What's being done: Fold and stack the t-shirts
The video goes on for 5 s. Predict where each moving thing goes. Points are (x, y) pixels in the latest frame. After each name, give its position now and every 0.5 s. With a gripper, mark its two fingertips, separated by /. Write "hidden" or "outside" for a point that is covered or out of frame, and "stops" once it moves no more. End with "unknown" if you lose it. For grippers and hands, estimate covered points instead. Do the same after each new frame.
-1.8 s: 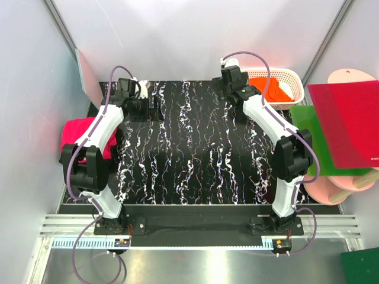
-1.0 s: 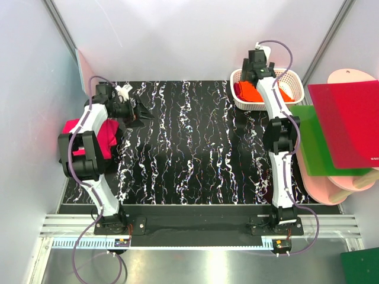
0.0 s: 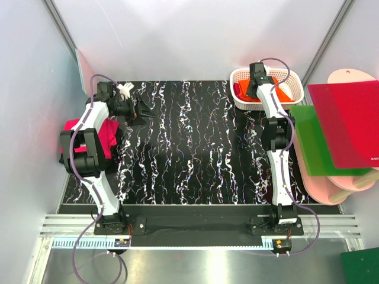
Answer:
orange t-shirt: (264, 91) (257, 88) (226, 87) (190, 122) (205, 183) (206, 173) (203, 151) (201, 145) stops
robot's left gripper: (147, 122)/(156, 115) (149, 122)/(158, 115) (142, 121)/(154, 114) (133, 118)/(147, 112) (133, 137)/(149, 132) (137, 138)/(153, 133) (161, 140)/(177, 141) (169, 136)/(183, 132) (121, 134)/(143, 134) (143, 151)/(163, 154) (154, 149)/(173, 153)
robot's right gripper: (252, 97)/(252, 97) (245, 70)/(245, 70) (217, 63)/(217, 63) (203, 99)/(203, 99) (196, 162)/(196, 162) (204, 129)/(204, 129) (188, 102)/(205, 95) (213, 117)/(234, 112) (216, 134)/(237, 130) (206, 154)/(223, 151) (209, 161)/(212, 161)

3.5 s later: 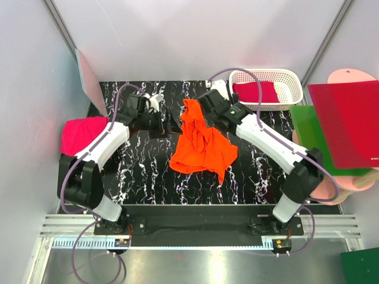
orange t-shirt: (201, 144) (201, 145) (200, 146) (200, 147) (199, 147) (199, 148) (198, 149) stops
robot's left gripper: (168, 136)/(183, 132) (121, 138)/(143, 138) (145, 151)/(165, 155) (154, 149)/(173, 153) (166, 152)/(170, 153) (188, 157)/(188, 157) (172, 161)/(172, 161) (158, 164)/(166, 164) (147, 160)/(166, 161) (122, 133)/(142, 128) (121, 141)/(140, 136)
robot's right gripper: (215, 119)/(235, 114) (215, 135)/(236, 131) (206, 155)/(222, 152) (210, 161)/(211, 161) (214, 151)/(214, 151) (227, 148)/(227, 148) (241, 145)/(241, 145) (243, 151)/(248, 150) (225, 137)/(245, 134) (192, 135)/(209, 129) (174, 135)/(189, 129)

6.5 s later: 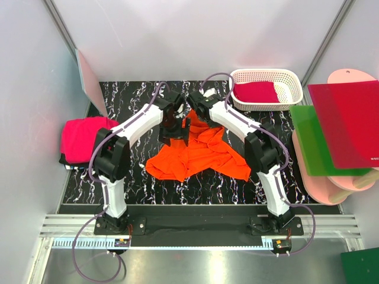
orange t-shirt: (197, 151) (197, 151) (197, 151) (198, 150) (195, 150) (189, 149) (179, 148) (173, 147) stops
robot's left gripper: (170, 145)/(187, 145) (171, 159)/(186, 159) (187, 169)/(188, 169) (177, 157)/(177, 157) (150, 139)/(150, 139) (124, 130)/(124, 130) (122, 125)/(138, 120) (126, 131)/(144, 128) (123, 124)/(141, 118) (127, 136)/(145, 130) (129, 139)/(146, 133)
robot's right gripper: (224, 124)/(224, 124) (226, 124)/(226, 124) (228, 122)/(228, 122) (229, 123)/(229, 123) (236, 123)/(236, 123) (233, 122)/(247, 117) (224, 121)/(243, 116) (195, 117)/(209, 115) (168, 131)/(181, 126) (176, 129)/(187, 125) (181, 126)/(191, 123)

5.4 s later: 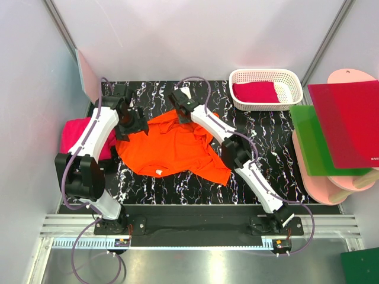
robot's left gripper: (130, 140)/(147, 134) (133, 142)/(149, 136) (143, 136)/(159, 131) (142, 135)/(158, 130) (135, 125)/(150, 122) (127, 127)/(140, 125) (134, 131)/(134, 131) (130, 127)/(130, 127) (129, 129)/(133, 128) (124, 130)/(140, 127) (125, 130)/(140, 127)
robot's right gripper: (187, 121)/(194, 119) (198, 114)/(198, 114) (224, 89)/(224, 89) (225, 97)/(225, 97) (224, 100)/(224, 100) (224, 100)/(224, 100) (226, 104)/(226, 104) (228, 105)/(246, 101) (235, 112)/(252, 107) (226, 126)/(244, 122) (206, 119)/(224, 117)

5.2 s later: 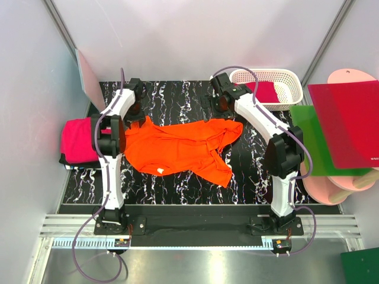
robot's left gripper: (130, 128)/(139, 127) (135, 128)/(135, 128) (130, 117)/(130, 117) (130, 120)/(130, 120) (127, 124)/(132, 123) (126, 130)/(137, 128) (128, 131)/(139, 130) (127, 130)/(137, 128) (124, 124)/(132, 122) (130, 126)/(130, 126) (126, 116)/(126, 116)
robot's right gripper: (206, 121)/(224, 119) (210, 128)/(228, 129) (201, 136)/(215, 141) (202, 135)/(206, 137) (204, 135)/(204, 135) (204, 135)/(204, 135) (204, 135)/(204, 135) (204, 135)/(204, 135) (204, 136)/(204, 136) (203, 136)/(203, 136) (200, 132)/(210, 135)

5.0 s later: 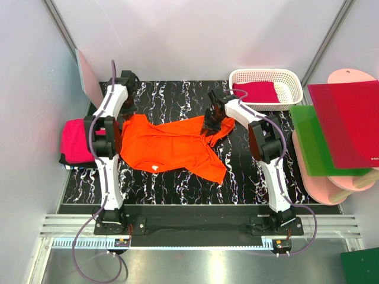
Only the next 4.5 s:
robot's right gripper: (202, 134)/(207, 136) (201, 125)/(215, 129) (207, 125)/(219, 128) (224, 121)/(227, 122) (210, 127)/(214, 129) (207, 132)/(211, 133) (205, 130)/(209, 132) (205, 130)/(209, 132) (198, 126)/(205, 127) (200, 132)/(207, 129)

